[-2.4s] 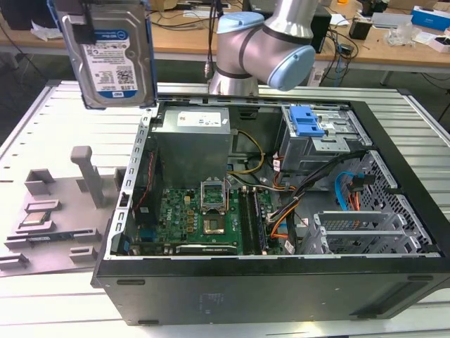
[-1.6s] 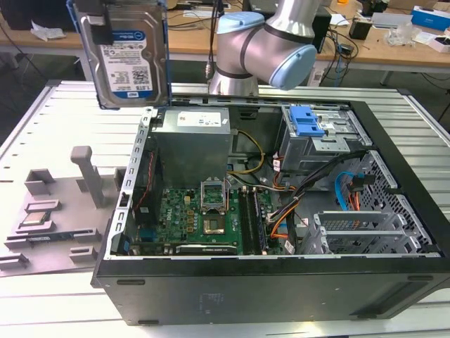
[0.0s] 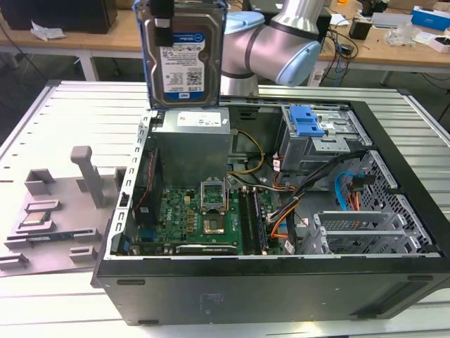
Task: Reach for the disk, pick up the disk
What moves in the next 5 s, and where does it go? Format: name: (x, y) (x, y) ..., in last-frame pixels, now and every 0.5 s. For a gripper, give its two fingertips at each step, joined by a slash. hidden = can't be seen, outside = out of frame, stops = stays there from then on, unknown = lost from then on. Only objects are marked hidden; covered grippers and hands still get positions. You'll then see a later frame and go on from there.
hard disk in blue caddy: (183, 54) (203, 54) (218, 55) (231, 56) (244, 56) (257, 57) (273, 58) (285, 58) (291, 59) (291, 59) (293, 62)
black two-finger gripper: (164, 45)/(167, 39) (185, 46)/(187, 39) (201, 46)/(202, 40) (217, 47)/(217, 41) (229, 47)/(229, 41) (243, 48)/(242, 41) (260, 48)/(258, 42) (272, 49)/(270, 43) (279, 49)/(277, 43) (279, 50)/(277, 44) (280, 53)/(278, 47)

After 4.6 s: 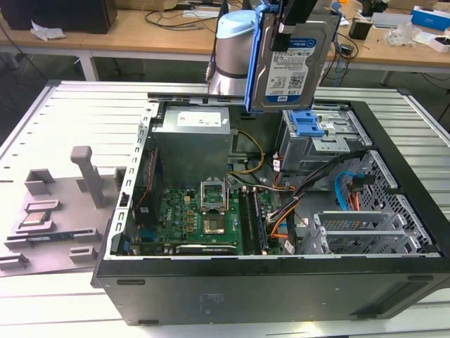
hard disk in blue caddy: (291, 59) (293, 63) (295, 67) (297, 71) (300, 75) (302, 79) (304, 83) (307, 87) (309, 92) (311, 96) (313, 101)
black two-finger gripper: (279, 50)/(277, 44) (281, 54)/(278, 48) (282, 58)/(280, 51) (284, 63)/(281, 55) (286, 67)/(283, 60) (288, 71)/(285, 64) (290, 76)/(287, 68) (292, 81)/(289, 73) (294, 85)/(291, 77) (296, 89)/(292, 81) (299, 95)/(295, 86)

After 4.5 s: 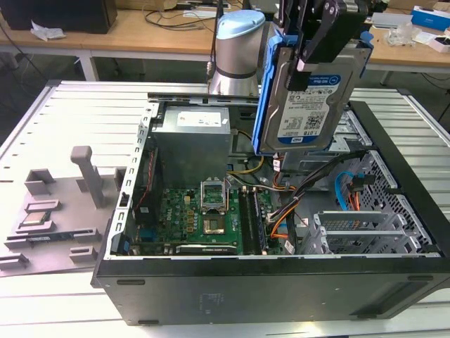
hard disk in blue caddy: (311, 96) (313, 101) (315, 105) (318, 110) (321, 117) (325, 124) (328, 131) (331, 138) (335, 145) (337, 151) (341, 159)
black two-finger gripper: (296, 89)/(292, 81) (299, 95)/(295, 86) (301, 100)/(297, 91) (303, 105)/(299, 96) (307, 114)/(302, 104) (310, 122)/(305, 112) (313, 129)/(308, 119) (317, 137)/(312, 126) (320, 145)/(315, 134) (323, 151)/(318, 139) (326, 160)/(321, 148)

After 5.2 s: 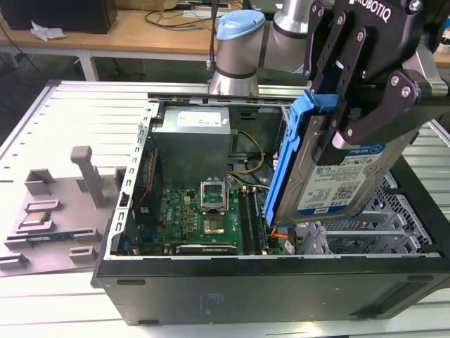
hard disk in blue caddy: (342, 163) (345, 171) (349, 173) (353, 173) (360, 169) (367, 165) (374, 161) (381, 157) (385, 155) stops
black two-finger gripper: (328, 164)/(322, 152) (331, 173)/(325, 161) (334, 176)/(328, 163) (337, 175)/(331, 162) (346, 170)/(339, 158) (354, 166)/(347, 154) (362, 162)/(355, 150) (371, 158)/(363, 147) (375, 156)/(368, 145) stops

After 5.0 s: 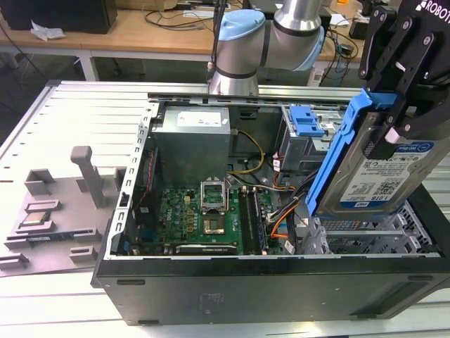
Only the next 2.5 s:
hard disk in blue caddy: (385, 157) (383, 161) (381, 164) (381, 166) (383, 168) (388, 166)
black two-finger gripper: (377, 158)/(369, 147) (375, 162)/(367, 151) (372, 165)/(365, 154) (373, 168)/(365, 157) (376, 169)/(368, 158) (382, 167)/(374, 157)

